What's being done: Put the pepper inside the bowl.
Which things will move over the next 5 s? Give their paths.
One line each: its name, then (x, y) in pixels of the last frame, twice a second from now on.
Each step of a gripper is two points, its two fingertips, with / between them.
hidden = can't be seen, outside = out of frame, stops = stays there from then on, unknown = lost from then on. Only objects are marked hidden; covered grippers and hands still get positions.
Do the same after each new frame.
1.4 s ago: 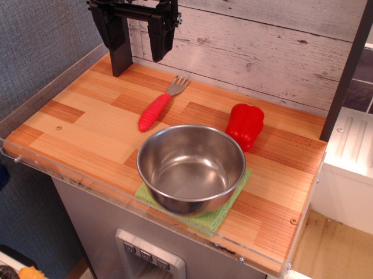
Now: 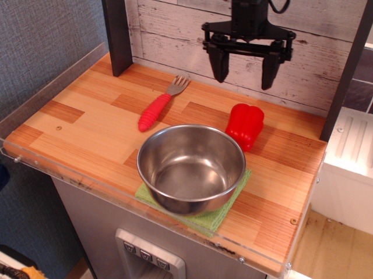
red bell pepper: (245, 126) (245, 126) (240, 127) (234, 127) (239, 103) (238, 64) (192, 90) (189, 163) (182, 177) stops
black robot gripper: (220, 82)/(265, 90) (210, 111)/(254, 120) (206, 135)/(249, 146) (207, 146)/(246, 155) (211, 126)/(249, 134) (206, 95)/(246, 102) (154, 126)/(194, 137) (149, 121)/(194, 129) (128, 73)/(171, 76) (128, 64)/(167, 74) (135, 69)/(173, 82)

